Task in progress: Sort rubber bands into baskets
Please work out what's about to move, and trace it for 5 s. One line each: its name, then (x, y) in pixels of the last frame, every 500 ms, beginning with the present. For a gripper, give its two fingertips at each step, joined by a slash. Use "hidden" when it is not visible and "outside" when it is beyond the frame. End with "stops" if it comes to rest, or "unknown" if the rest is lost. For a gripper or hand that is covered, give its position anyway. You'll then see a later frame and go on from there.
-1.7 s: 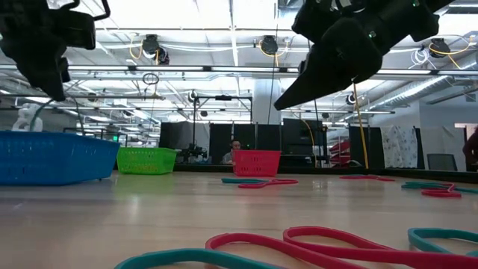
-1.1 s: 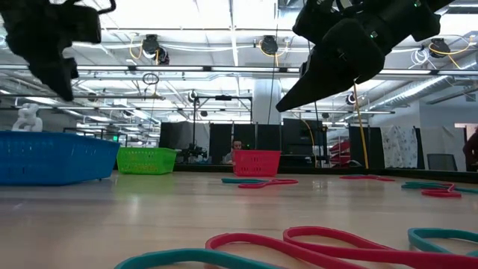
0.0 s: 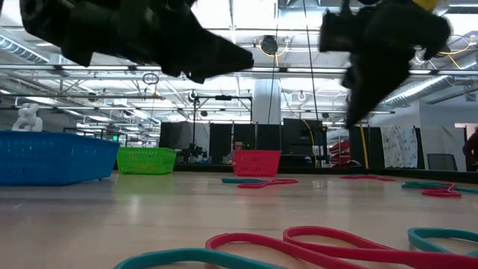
teal rubber band: hidden hidden hidden hidden hidden hidden (365, 43) (342, 54) (320, 63) (308, 69) (155, 51)
robot's left gripper: (251, 62)/(248, 56) (247, 70)/(243, 65) (246, 72)/(242, 67) (246, 72)/(242, 68) (246, 74)/(241, 70) (248, 60)/(242, 53) (298, 62)/(296, 46) (320, 56)/(321, 41) (319, 55)/(319, 54) (296, 43)/(296, 43) (165, 52)/(165, 52)
robot's right gripper: (348, 128)/(345, 130) outside outside outside outside outside (341, 37)/(341, 37) (309, 46)/(309, 46) (310, 50)/(310, 50) (321, 63)/(315, 65) (328, 73)/(320, 75)

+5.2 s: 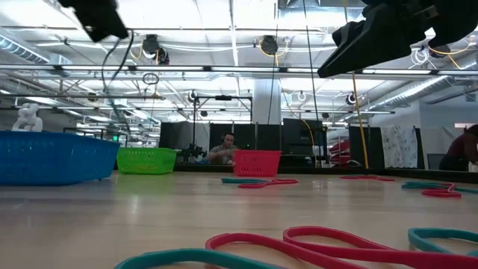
teal rubber band: (117, 81) (63, 84) (45, 121) hidden hidden hidden hidden hidden hidden hidden hidden
teal rubber band: (366, 176) (366, 176) (366, 176) (366, 176) (366, 176) (366, 176) (366, 176) (366, 176) (352, 160) (334, 141) (292, 83)
robot's left gripper: (126, 37)/(126, 36) (78, 64)/(78, 63) (57, 102)/(55, 101) (60, 102)/(54, 99) (205, 47)/(204, 41) (257, 73)/(256, 67) (256, 76)/(255, 70) (251, 87)/(250, 81) (252, 86)/(251, 81) (253, 84)/(252, 79) (279, 79)/(281, 74)
robot's right gripper: (327, 73)/(320, 75) (327, 73)/(319, 75) (327, 72)/(319, 74) (327, 72)/(319, 74) (322, 74)/(316, 77) (328, 101)/(328, 100) (345, 150)/(351, 149) (359, 177)/(364, 176) (364, 179)/(364, 179) (338, 146)/(338, 146) (283, 69)/(283, 69)

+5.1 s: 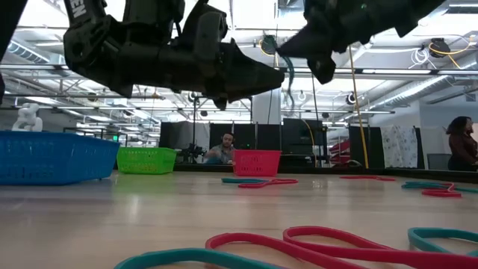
teal rubber band: (282, 69) (269, 71) (263, 74) (267, 84) (205, 84) (108, 110) (49, 126) hidden hidden hidden hidden
robot's left gripper: (280, 81)/(282, 76) (280, 80)/(282, 75) (282, 77)/(283, 73) (281, 81)/(282, 80) (206, 74)/(206, 74) (88, 96)/(88, 96) (60, 135)/(60, 135) (69, 134)/(66, 132) (99, 119)/(97, 116) (199, 37)/(196, 33) (224, 82)/(221, 80)
robot's right gripper: (278, 55)/(278, 55) (265, 47)/(265, 47) (262, 52)/(262, 52) (268, 65)/(268, 68) (284, 84)/(282, 92) (283, 90)/(280, 97) (284, 94)/(281, 101) (284, 94)/(280, 101) (334, 120)/(329, 128) (397, 162)/(398, 162) (415, 187)/(417, 186)

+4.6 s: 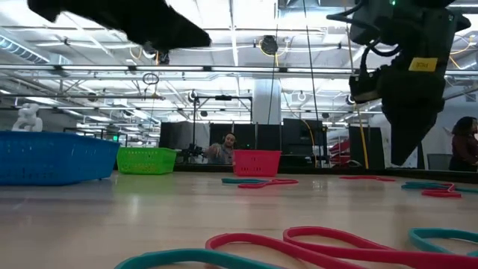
teal rubber band: (436, 187) (426, 182) (415, 176) (383, 150) (337, 111) (315, 93) (310, 89) (308, 86) (292, 90) (178, 94) (61, 104)
red rubber band: (441, 191) (437, 191) (433, 191) (430, 190) stops
robot's left gripper: (209, 41)/(206, 37) (225, 81)/(222, 79) (228, 76)/(226, 73) (254, 71)/(251, 66) (288, 88)/(287, 80) (294, 92)/(292, 81) (315, 86)/(316, 63) (317, 82)/(318, 74) (315, 81)/(315, 81) (197, 103)/(197, 103) (75, 112)/(75, 112)
robot's right gripper: (397, 164)/(398, 165) (415, 193)/(417, 191) (410, 185)/(410, 185) (361, 134)/(361, 134) (315, 86)/(315, 86) (309, 78)/(309, 78) (301, 68)/(300, 68) (302, 70)/(302, 70) (301, 71)/(300, 76) (308, 80)/(304, 86) (291, 84)/(288, 88)

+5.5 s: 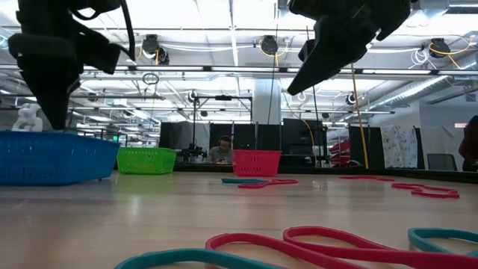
robot's left gripper: (60, 128)/(59, 128) (49, 130)/(45, 129) (69, 100)/(65, 97) (69, 37)/(49, 15) outside outside outside outside outside outside outside

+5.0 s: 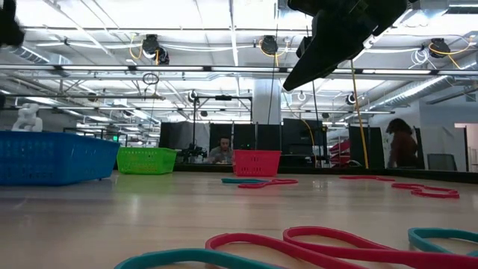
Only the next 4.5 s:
teal rubber band: hidden (25, 40) (75, 91) (63, 108) hidden hidden hidden hidden hidden hidden
robot's left gripper: outside (12, 47)/(11, 46) (67, 75)/(67, 75) (59, 92)/(59, 92) (57, 109)/(53, 110) (66, 102)/(61, 103) (158, 38)/(155, 37) (219, 76)/(219, 76) (248, 139)/(250, 140) (251, 148)/(251, 148)
robot's right gripper: (290, 84)/(286, 88) (289, 84)/(286, 88) (290, 84)/(287, 89) (290, 85)/(286, 89) (291, 85)/(287, 89) (291, 85)/(287, 89) (310, 93)/(305, 100) (328, 85)/(322, 96) (324, 112)/(319, 113) (319, 128)/(314, 127)

